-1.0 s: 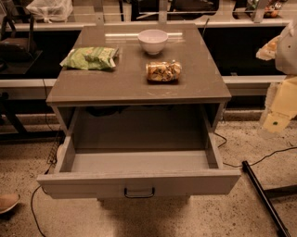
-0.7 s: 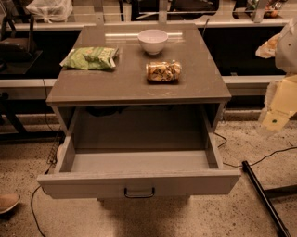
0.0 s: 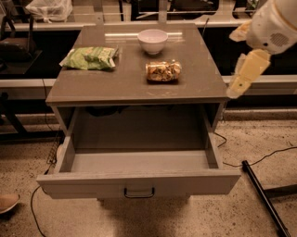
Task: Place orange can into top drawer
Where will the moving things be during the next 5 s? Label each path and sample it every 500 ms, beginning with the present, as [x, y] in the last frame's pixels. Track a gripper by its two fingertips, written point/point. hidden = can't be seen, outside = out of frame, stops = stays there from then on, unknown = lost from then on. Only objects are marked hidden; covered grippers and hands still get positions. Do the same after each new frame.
orange can: [164, 72] [164, 72] [164, 72] [164, 72] [164, 72] [161, 74] [164, 71] [169, 71] [172, 80] [171, 89] [167, 118]
robot gripper: [231, 96]/[231, 37] [207, 86]/[208, 38] [190, 86]/[191, 43] [179, 88]/[182, 47] [172, 89]/[175, 55] [168, 86]/[170, 66] [172, 83]/[173, 65] [178, 85]/[179, 65] [182, 96]/[183, 72] [181, 105]/[182, 82] [176, 132]/[177, 111]

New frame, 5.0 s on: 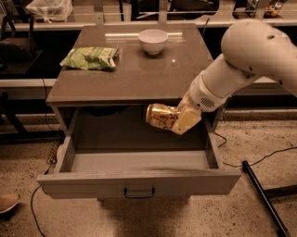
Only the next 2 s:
orange can: [167, 118] [157, 125] [147, 133] [140, 137] [136, 135]
robot gripper: [176, 132]/[177, 111] [164, 139]/[166, 120] [153, 145]/[155, 129] [144, 149]/[147, 134] [140, 146]/[143, 132]

